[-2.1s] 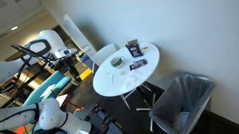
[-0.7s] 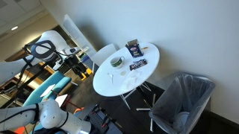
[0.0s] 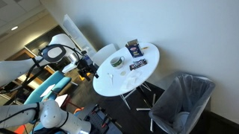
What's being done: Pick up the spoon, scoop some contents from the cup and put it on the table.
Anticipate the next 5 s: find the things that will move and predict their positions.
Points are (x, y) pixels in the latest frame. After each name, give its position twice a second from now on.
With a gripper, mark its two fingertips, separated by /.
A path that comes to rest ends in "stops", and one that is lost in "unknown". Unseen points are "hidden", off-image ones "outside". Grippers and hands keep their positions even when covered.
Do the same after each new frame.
gripper: (98, 77)/(90, 80) (106, 76)/(97, 80) (109, 80)/(99, 84) (109, 79)/(100, 84) (110, 78)/(101, 82) (113, 78)/(104, 83) (115, 78)/(107, 83) (116, 79)/(108, 83) (115, 79)/(112, 81) (114, 79)/(113, 80) (111, 78)/(110, 79)

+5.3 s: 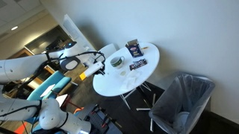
white plastic spoon: (104, 74) (101, 70) (104, 64) (110, 60) (114, 58) (114, 56) (115, 54) (116, 54) (118, 55) stops
gripper: (105, 73)/(104, 74) (100, 67)/(99, 68) (104, 62)/(103, 64) (111, 56)/(110, 58) (114, 56)/(114, 57) (114, 55)/(113, 56) (114, 51)/(113, 52) (117, 50)/(117, 51) (118, 52)/(118, 52) stops

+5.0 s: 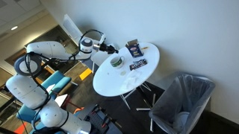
gripper: (118, 52)/(118, 52) (119, 54)/(119, 55) (118, 55)/(118, 56) (118, 54)/(118, 54) (118, 54)/(118, 55) (118, 56)/(118, 57) (118, 57)/(118, 57) (119, 58)/(119, 58) (119, 59)/(118, 59) stops

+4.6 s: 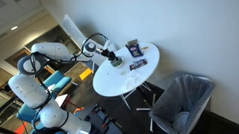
white plastic spoon: hidden hidden hidden (117, 59) (117, 59) (117, 59) (117, 59) (117, 59) (116, 59) (114, 58) (112, 60)
gripper: (118, 59)/(118, 60) (118, 60)/(118, 60) (118, 59)/(118, 60) (118, 57)/(117, 58) (118, 58)/(117, 59) (118, 58)/(118, 58) (117, 58)/(117, 59) (117, 59)/(116, 59) (116, 58)/(116, 59) (114, 57)/(113, 58) (111, 59)/(110, 60)

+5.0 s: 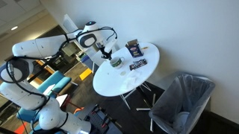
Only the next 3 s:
white plastic spoon: (112, 60) (109, 62) (106, 69) (106, 76) (109, 79) stops
gripper: (111, 59)/(110, 60) (107, 62)/(107, 62) (104, 68)/(103, 69) (105, 75)/(104, 76) (109, 78)/(108, 79) (111, 79)/(110, 80) (111, 76)/(108, 81)

